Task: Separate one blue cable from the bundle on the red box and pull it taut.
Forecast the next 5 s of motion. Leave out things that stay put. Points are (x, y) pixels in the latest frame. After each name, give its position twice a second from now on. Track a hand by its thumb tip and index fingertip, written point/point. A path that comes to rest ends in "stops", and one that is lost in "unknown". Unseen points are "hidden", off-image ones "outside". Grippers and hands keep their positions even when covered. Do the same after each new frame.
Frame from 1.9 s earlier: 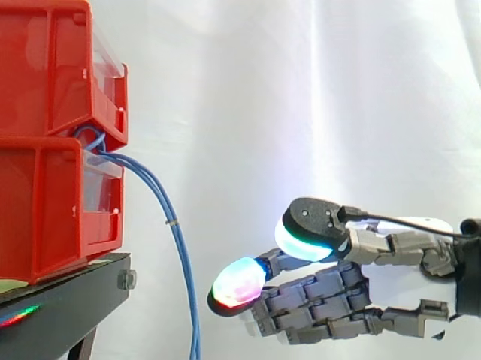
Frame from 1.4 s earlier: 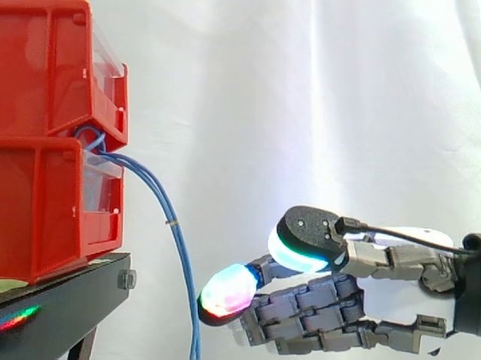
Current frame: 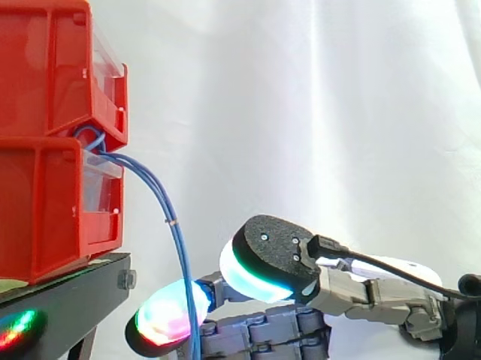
blue cable: (178, 229) (192, 226) (197, 224) (196, 225) (210, 213) (224, 202) (237, 191) (241, 186) (247, 167) (257, 150) (253, 151)
blue cable: (179, 237) (195, 235) (200, 234) (197, 233) (212, 222) (227, 211) (242, 200) (248, 195) (255, 178) (267, 163) (261, 163)
blue cable with small tie: (177, 240) (193, 238) (199, 237) (195, 237) (210, 225) (225, 213) (241, 202) (248, 198) (254, 180) (265, 165) (256, 166)
five-fingered robot hand: (228, 264)/(153, 321) (212, 244)/(169, 286) (198, 219)/(170, 262) (177, 198)/(155, 249) (186, 180)/(168, 228) (196, 163)/(181, 208) (205, 151)/(196, 192) (212, 158)/(208, 188) (219, 144)/(211, 166) (223, 123)/(211, 152) (224, 129)/(210, 151)

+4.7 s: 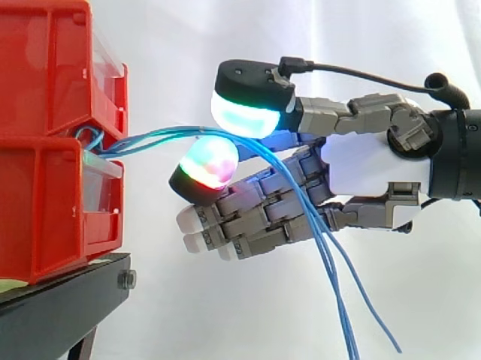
blue cable: (262, 148) (248, 153) (251, 150) (256, 149) (258, 143) (257, 133) (257, 130) (252, 119) (252, 104) (258, 85) (260, 81)
blue cable: (272, 160) (253, 165) (259, 164) (266, 166) (269, 163) (270, 153) (274, 146) (267, 138) (266, 129) (212, 192) (184, 234)
blue cable with small tie: (271, 162) (247, 168) (257, 168) (265, 171) (267, 169) (262, 165) (228, 195) (197, 228) (208, 228) (179, 236) (172, 239)
five-fingered robot hand: (224, 117)/(211, 152) (223, 137)/(210, 150) (227, 129)/(216, 150) (235, 139)/(219, 150) (239, 138)/(219, 143) (237, 118)/(222, 135) (242, 118)/(222, 132) (236, 97)/(224, 128) (242, 96)/(225, 116) (251, 94)/(230, 100) (241, 57)/(234, 97)

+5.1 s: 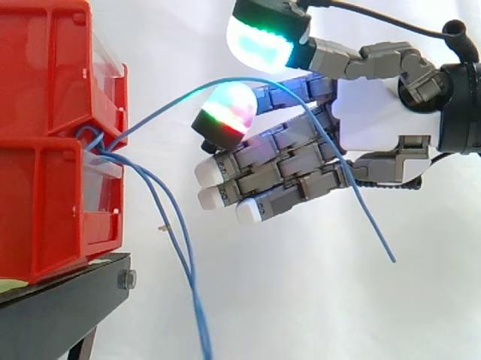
blue cable: (260, 80) (245, 85) (256, 145) (266, 188) (267, 163) (269, 129) (268, 129) (268, 130) (268, 130) (269, 133) (270, 136)
blue cable: (185, 235) (175, 237) (176, 237) (177, 237) stops
blue cable with small tie: (172, 239) (161, 241) (161, 241) (162, 241) stops
five-fingered robot hand: (238, 43)/(234, 97) (240, 72)/(236, 97) (257, 135)/(252, 157) (271, 181)/(265, 201) (274, 155)/(267, 176) (281, 125)/(272, 143) (281, 126)/(271, 144) (281, 127)/(271, 145) (281, 128)/(271, 145) (281, 130)/(270, 147) (282, 133)/(270, 151)

